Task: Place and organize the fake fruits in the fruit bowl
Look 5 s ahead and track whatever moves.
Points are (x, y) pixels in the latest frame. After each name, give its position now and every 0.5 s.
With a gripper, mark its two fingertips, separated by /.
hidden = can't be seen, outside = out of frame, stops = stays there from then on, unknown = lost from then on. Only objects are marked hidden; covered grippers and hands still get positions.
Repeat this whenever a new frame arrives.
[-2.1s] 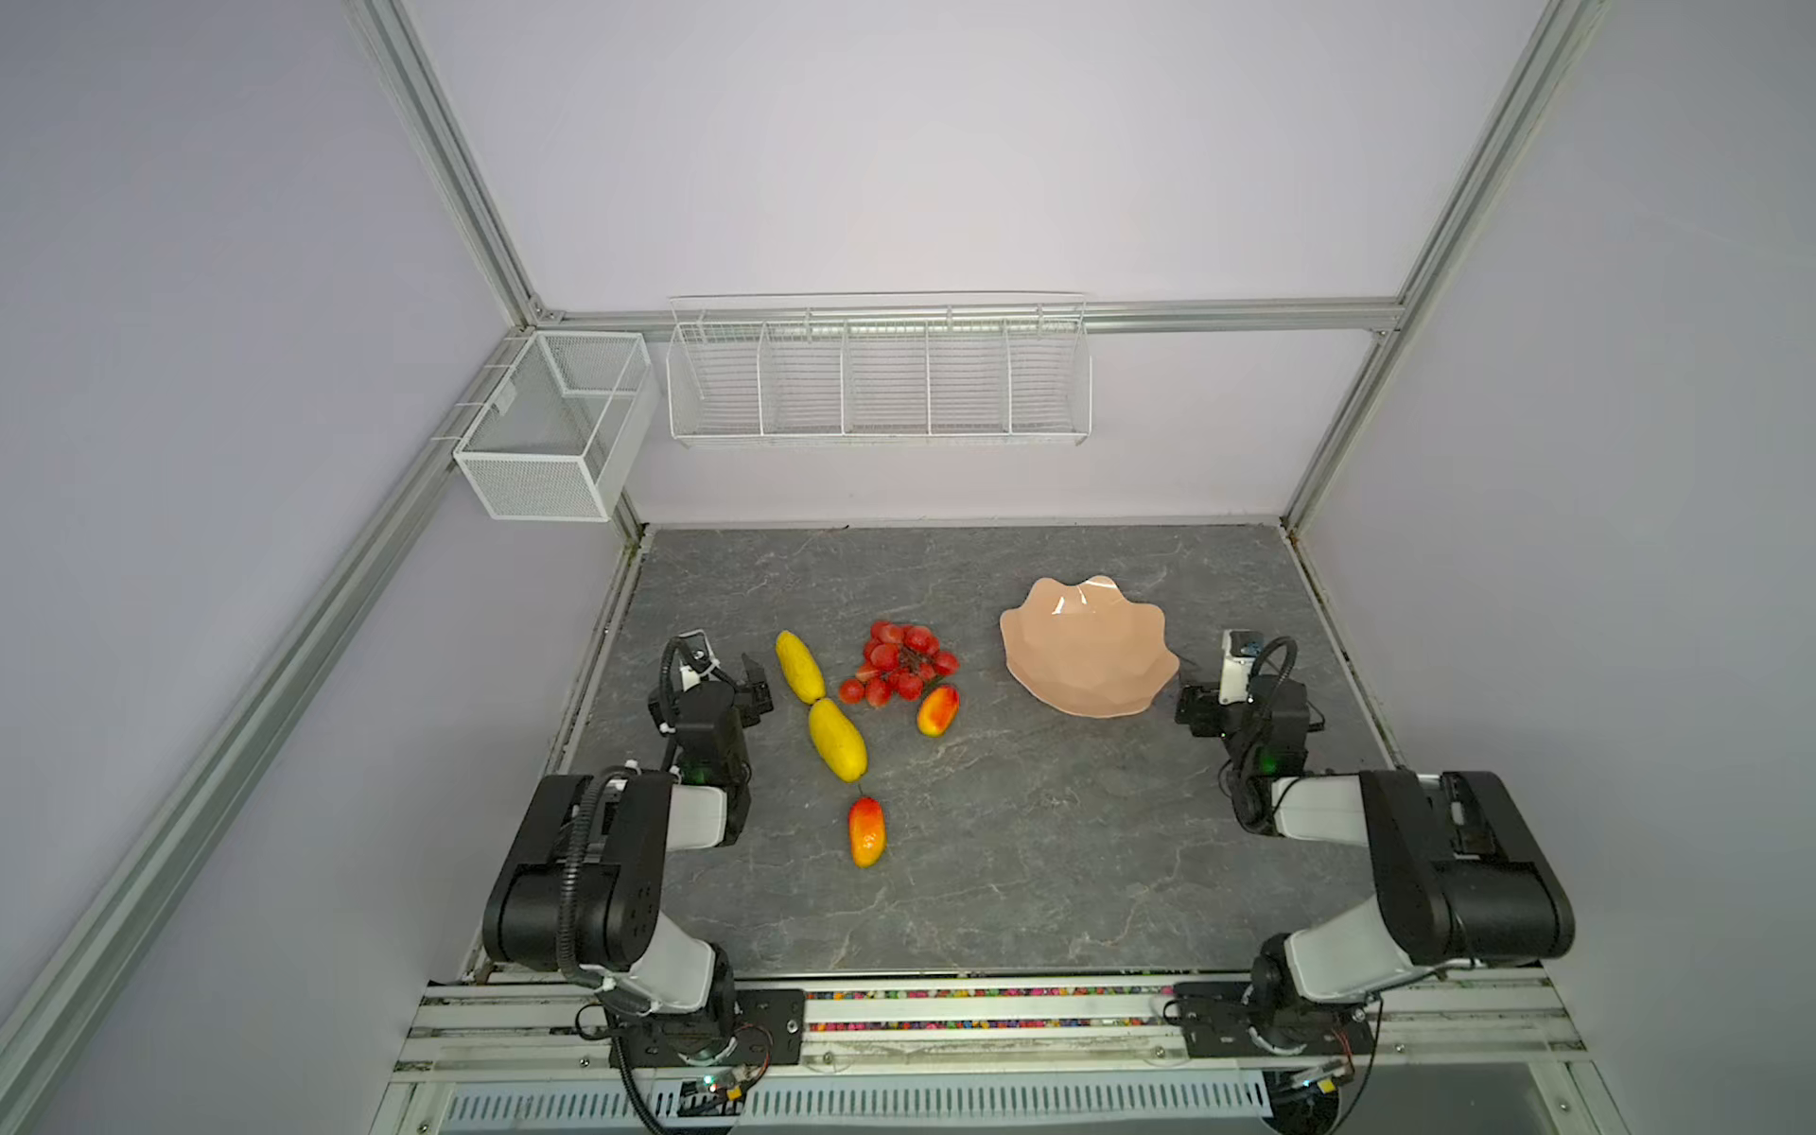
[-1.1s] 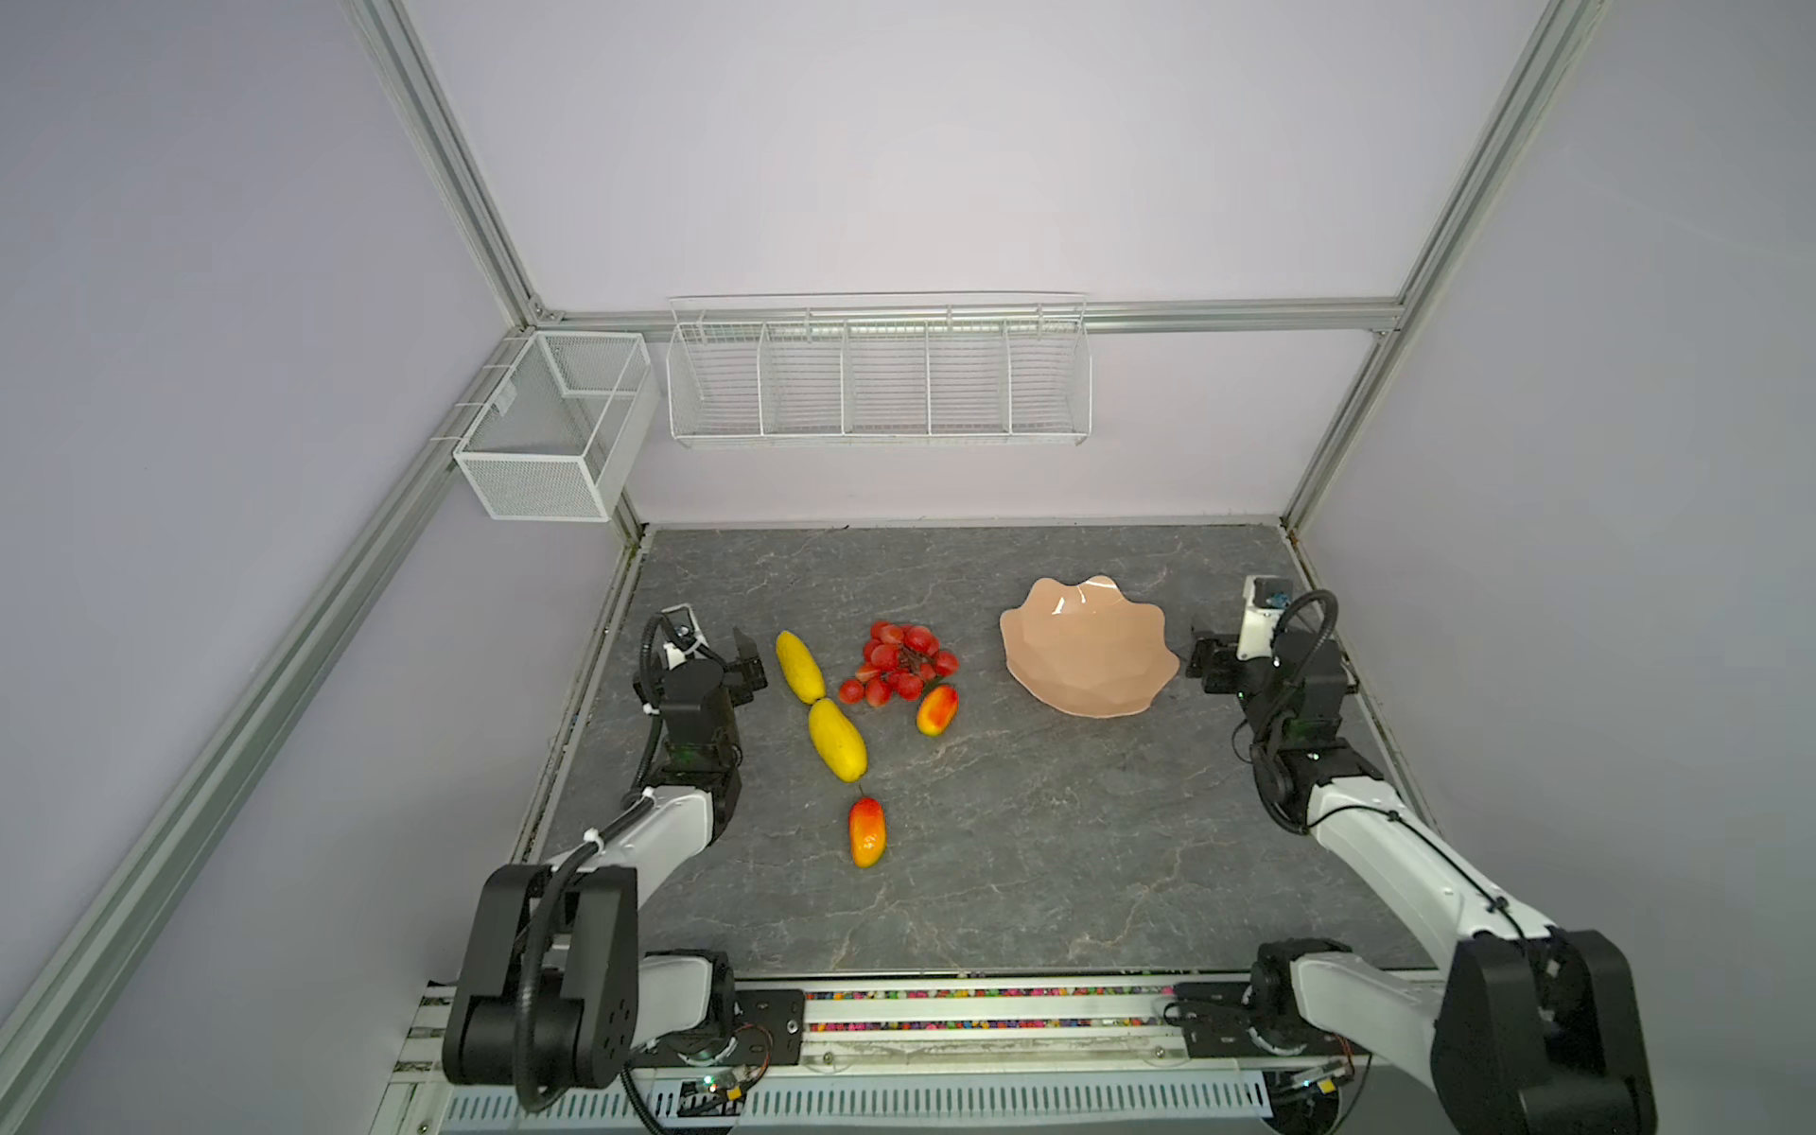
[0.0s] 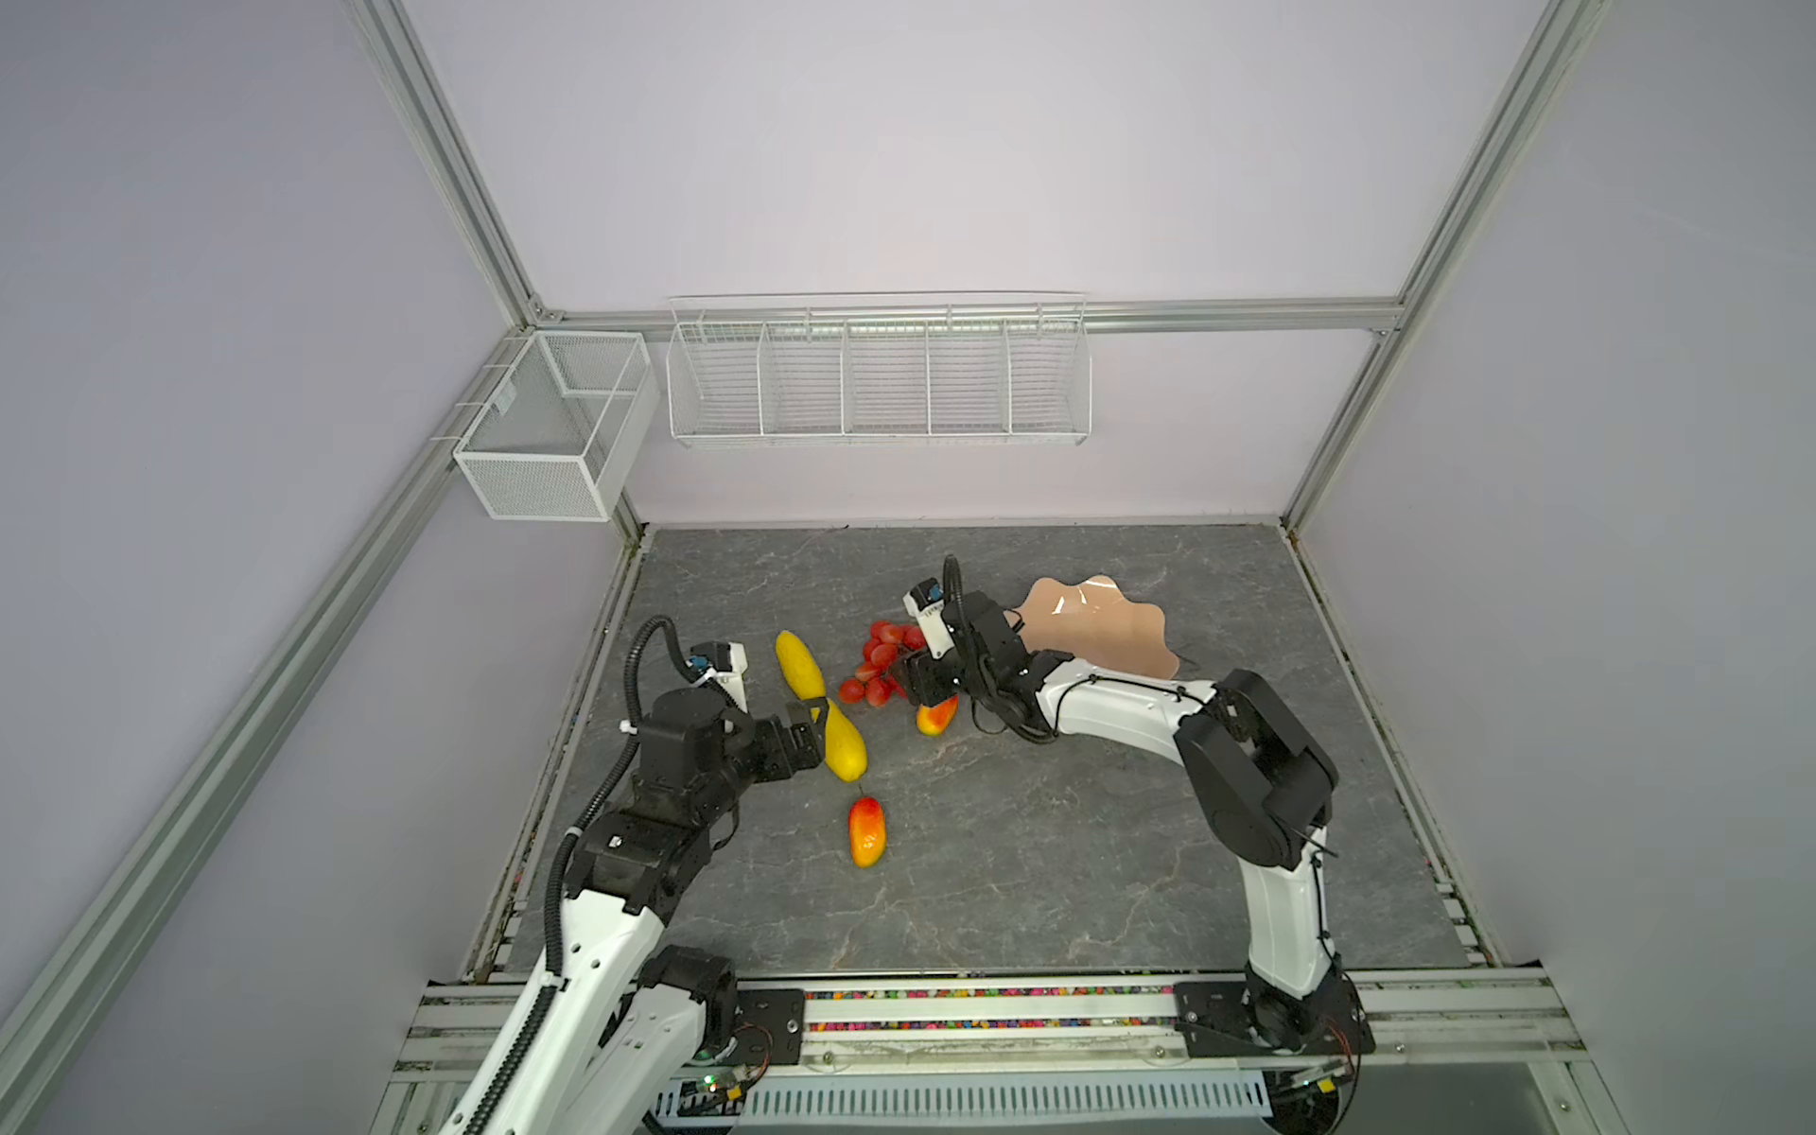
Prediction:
bunch of red fruits: (899, 664) (895, 665) (897, 664) (935, 649) (1073, 602) (1093, 655) stops
yellow mango: (837, 741) (837, 741) (837, 742) (837, 743) (837, 743) (837, 743) (837, 743) (837, 743) (838, 741) (881, 699) (973, 639)
robot's left gripper: (752, 716)/(824, 704) (743, 721)/(816, 707) (739, 722)/(813, 707) (753, 716)/(824, 703) (843, 703)/(910, 706) (885, 684)/(956, 692) (843, 698)/(913, 692) (798, 751)/(860, 721) (809, 761)/(861, 734) (832, 743)/(858, 729) (1003, 610)/(1030, 609)
robot's right gripper: (891, 668)/(927, 650) (896, 656)/(916, 647) (900, 644)/(906, 642) (938, 585)/(944, 583) (1099, 548)/(1105, 548) (1113, 603)/(1119, 603) (1088, 600)/(1132, 599) (957, 699)/(994, 657) (942, 782)/(963, 730) (1001, 792)/(1034, 744) (1084, 716)/(1135, 703)

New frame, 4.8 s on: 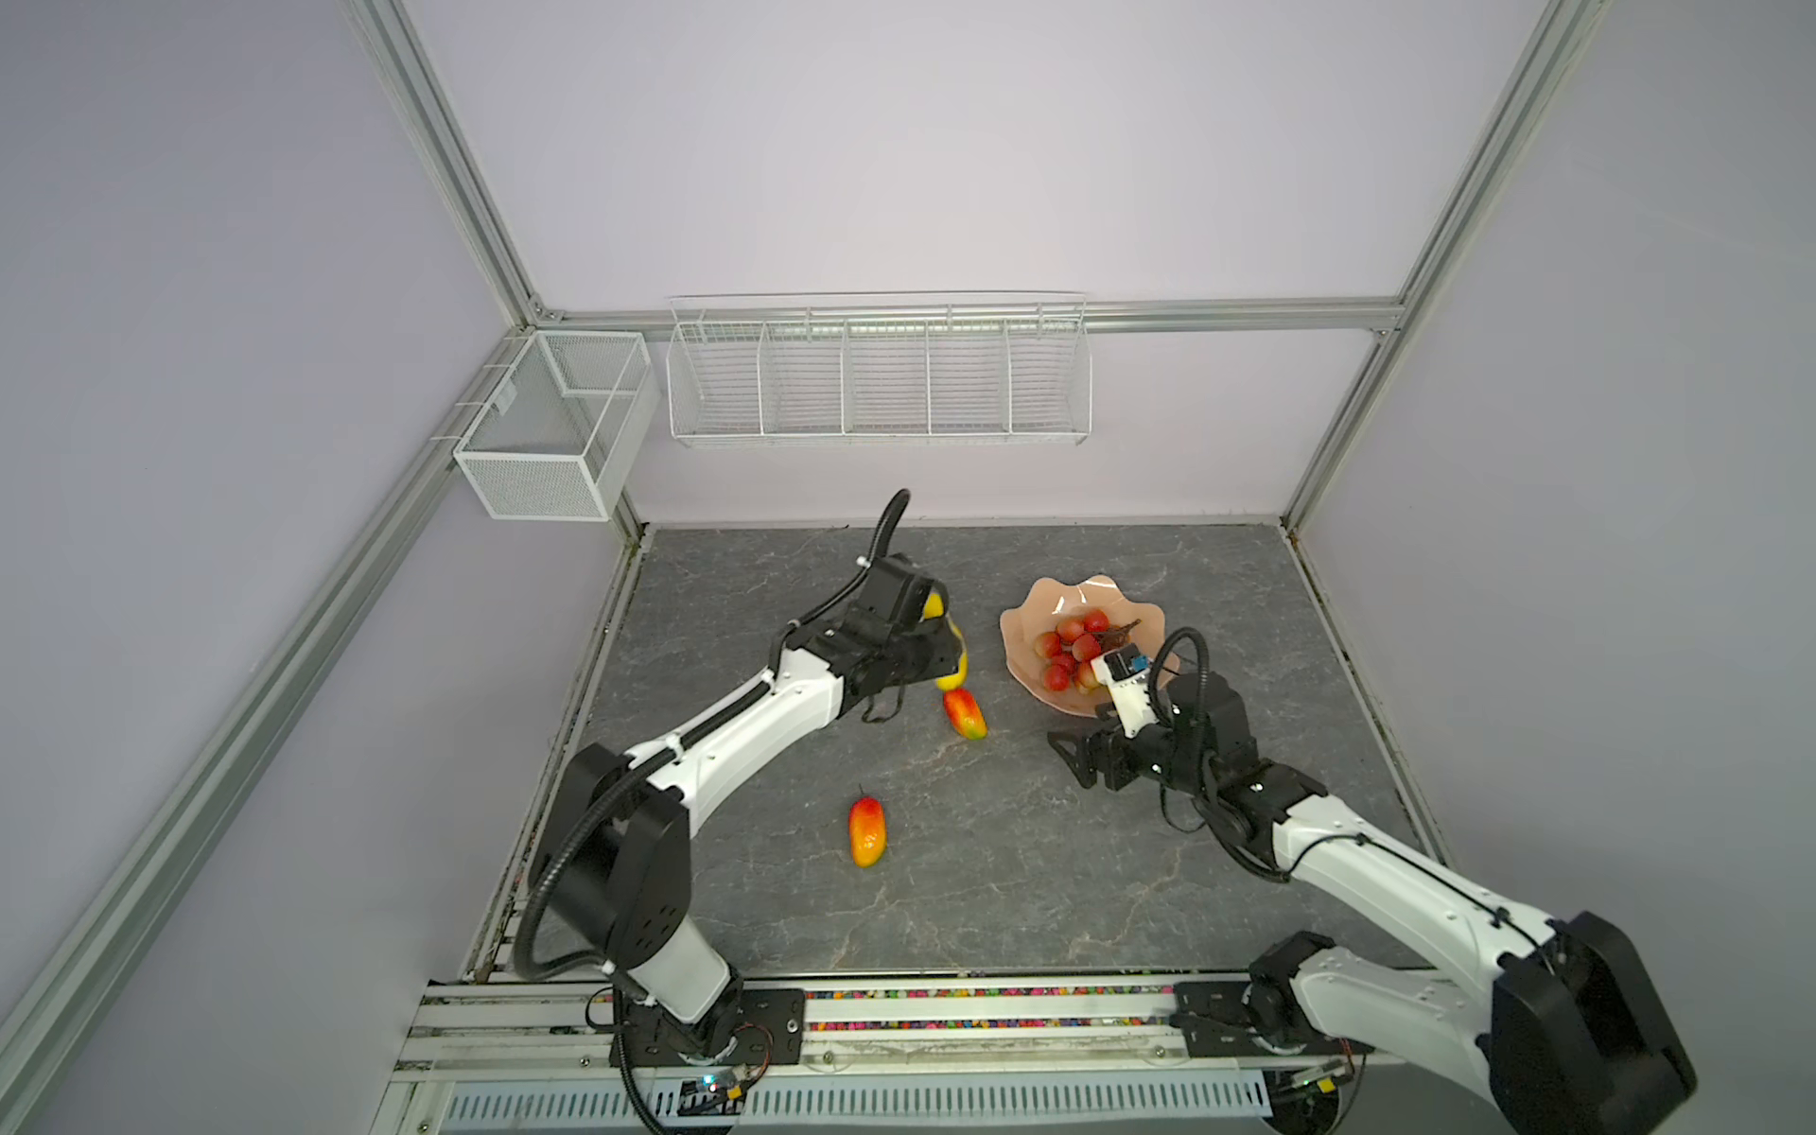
yellow mango: (942, 641) (1020, 637) (1036, 638) stops
yellow mango: hidden (800, 667) (800, 667) (800, 667) (800, 667) (800, 667) (835, 652) (965, 628) (1067, 635) (1068, 645) (1069, 655)
robot's left gripper: (933, 655)/(960, 648) (1033, 633)/(1058, 636) (1028, 636)/(1062, 642) (976, 619)/(1023, 628) (769, 689)/(817, 673) (777, 684)/(818, 665) (805, 666)/(825, 656) (967, 626)/(990, 626) (1058, 643)/(1080, 645) (1062, 653)/(1092, 655) (1028, 627)/(1073, 634)
robot's right gripper: (1050, 736)/(1096, 711) (1095, 707)/(1146, 697) (1094, 707)/(1145, 698) (1084, 710)/(1133, 696) (1031, 751)/(1072, 719) (1028, 753)/(1070, 720) (1099, 701)/(1148, 692) stops

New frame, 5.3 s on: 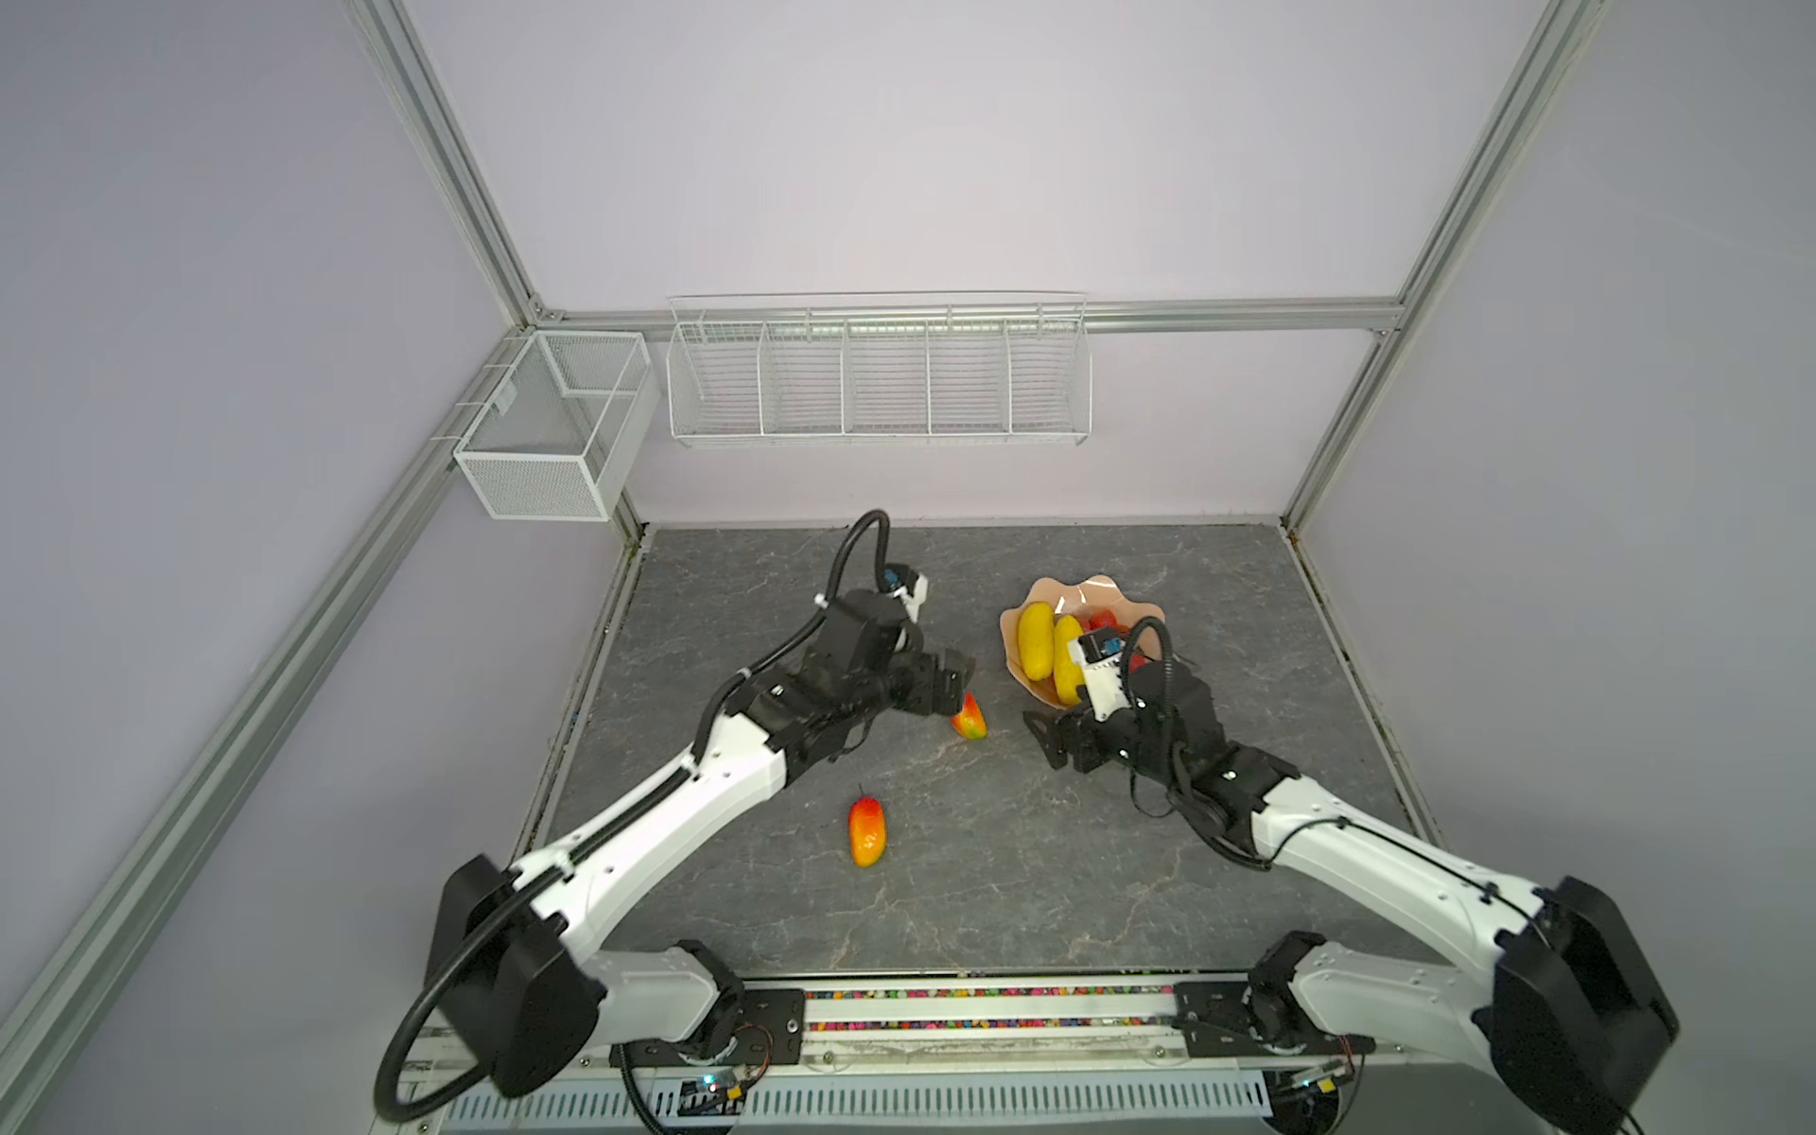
red-orange mango: (962, 712) (962, 709) (962, 707) (962, 704) (1041, 665) (1103, 671) (1114, 679) (1109, 695) stops
red-orange mango: (866, 831) (866, 831) (866, 831) (866, 831) (866, 831) (866, 831) (866, 831) (866, 831) (866, 831) (866, 831) (921, 789)
robot's left gripper: (902, 653)/(973, 667) (819, 719)/(894, 736) (816, 728)/(890, 747) (812, 728)/(887, 747) (841, 727)/(912, 744) (872, 722)/(937, 735) (875, 722)/(940, 734) (849, 730)/(919, 741) (779, 767)/(859, 766) (756, 781)/(840, 776) (754, 780)/(837, 775)
robot's right gripper: (1026, 715)/(1077, 692) (937, 711)/(992, 684) (941, 722)/(984, 699) (951, 716)/(980, 700) (1045, 673)/(1079, 663) (1101, 675)/(1134, 662) (1091, 680)/(1126, 667) (1064, 665)/(1123, 638) (907, 773)/(952, 733) (836, 826)/(886, 786) (857, 830)/(885, 811)

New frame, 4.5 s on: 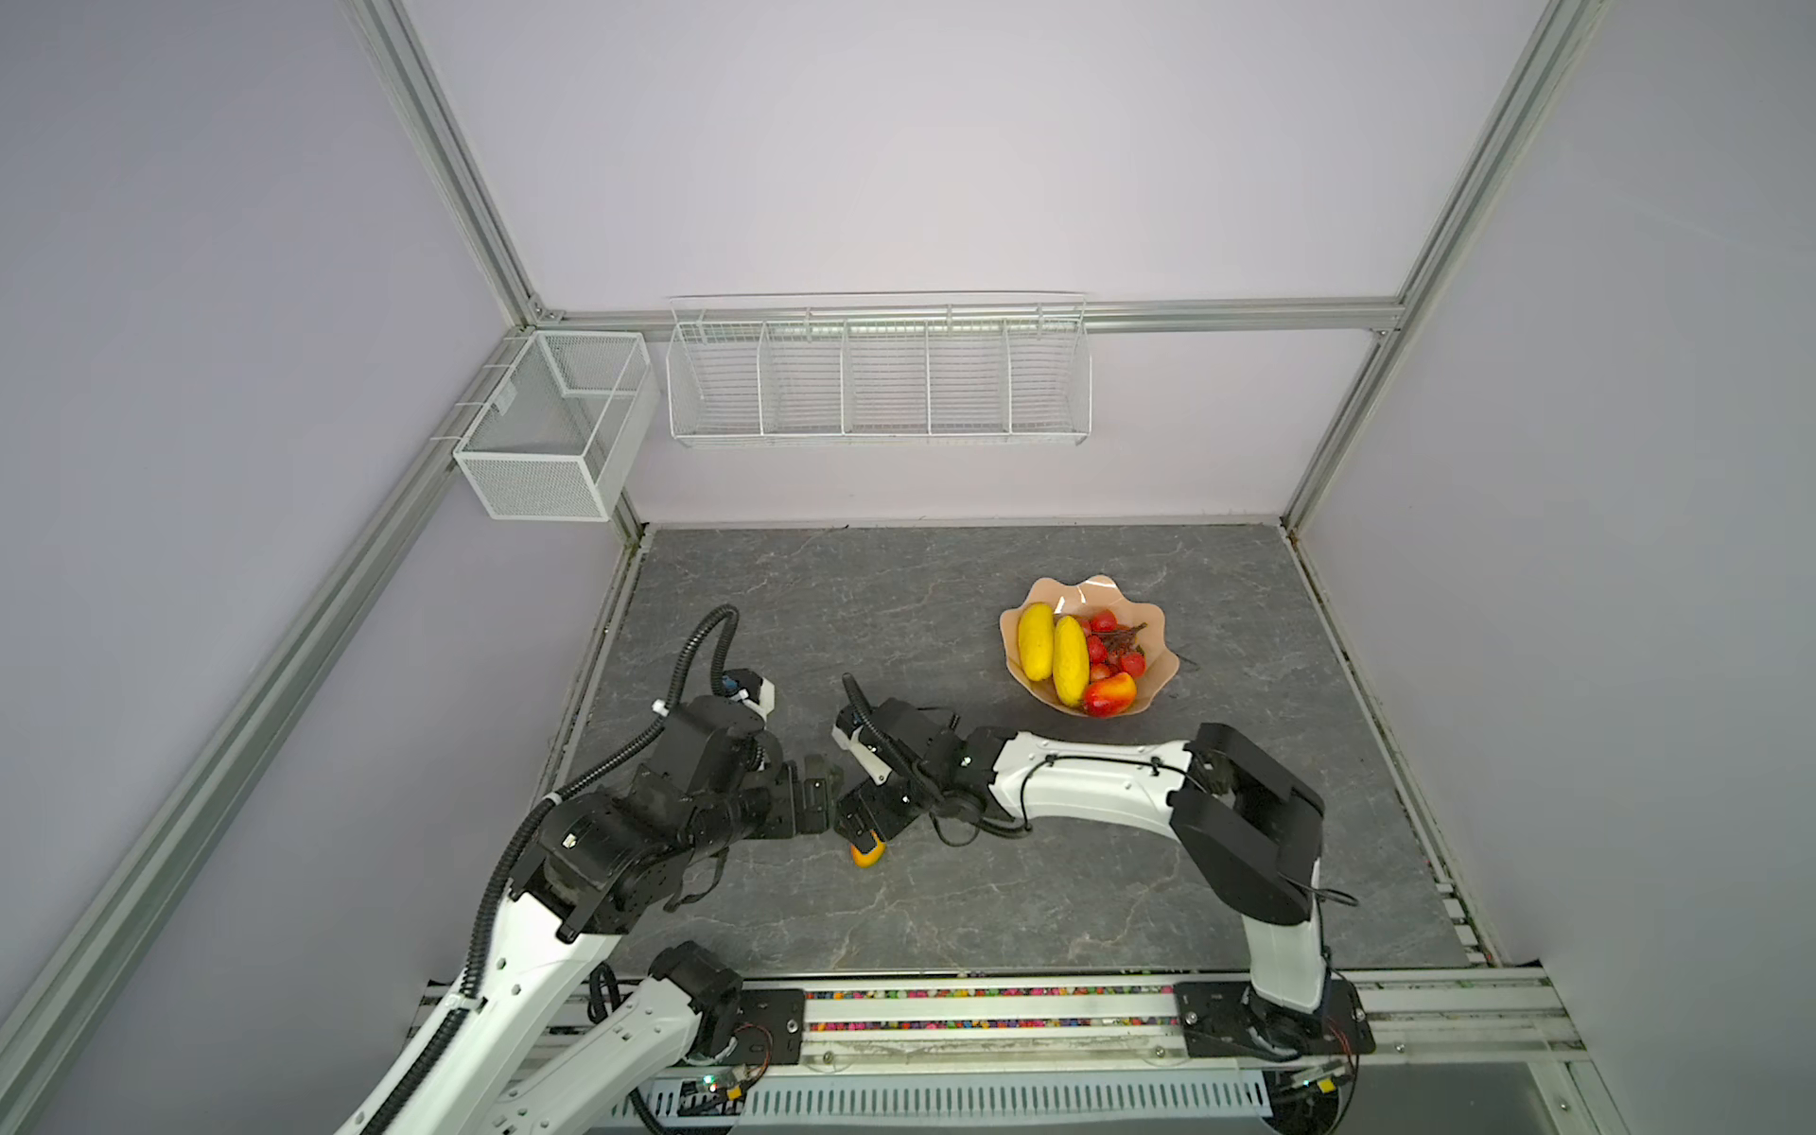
red-orange mango: (866, 831) (921, 789) (1002, 739) (1152, 679) (1173, 658) (1163, 636) stops
robot's left gripper: (756, 781)/(840, 776) (754, 780)/(837, 775) (808, 744)/(884, 745) (930, 730)/(993, 741) (939, 720)/(1001, 733) (940, 723)/(1002, 735) (939, 721)/(1001, 733) (882, 675)/(949, 682) (690, 699)/(767, 682) (656, 690)/(728, 663) (688, 690)/(760, 677)
robot's right gripper: (836, 826)/(886, 786) (857, 830)/(885, 811) (975, 718)/(1005, 709) (1150, 666)/(1182, 675) (1154, 649)/(1183, 658) (1147, 619)/(1179, 621) (1135, 631)/(1180, 630) (1170, 596)/(1238, 599) (1223, 718)/(1291, 734) (1195, 695)/(1256, 702) (1181, 675)/(1243, 676)

